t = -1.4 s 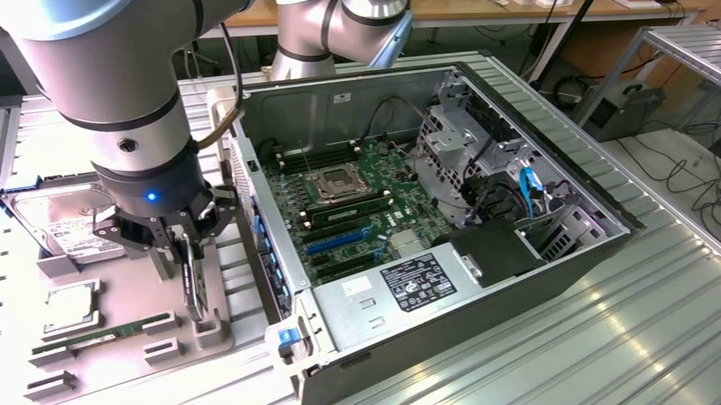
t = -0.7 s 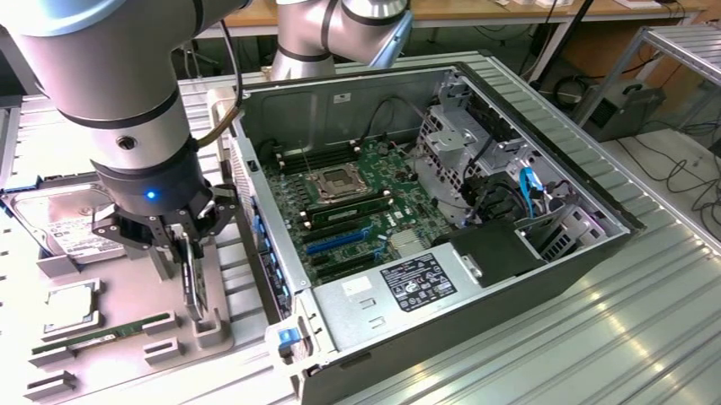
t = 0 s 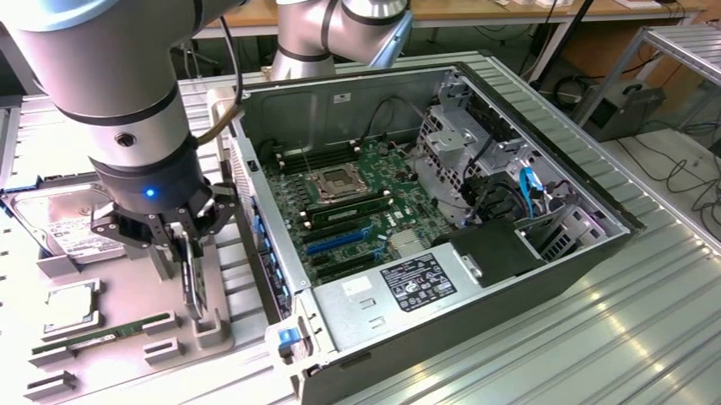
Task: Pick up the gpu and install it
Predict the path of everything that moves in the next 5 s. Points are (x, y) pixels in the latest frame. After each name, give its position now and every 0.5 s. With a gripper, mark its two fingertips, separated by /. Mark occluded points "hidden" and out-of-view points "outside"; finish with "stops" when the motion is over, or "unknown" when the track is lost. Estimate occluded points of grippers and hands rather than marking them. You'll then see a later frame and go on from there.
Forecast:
graphics card: (194, 272) (193, 272) (193, 271) (193, 271) (193, 270) (192, 269) (190, 265) (187, 259) stops
gripper: (196, 251)/(181, 255) (196, 250)/(181, 254) (196, 249)/(180, 253) (196, 249)/(180, 252) (195, 248)/(180, 251) (195, 247)/(179, 250) (194, 244)/(178, 248) (192, 237)/(176, 240) (190, 231)/(173, 235) stops

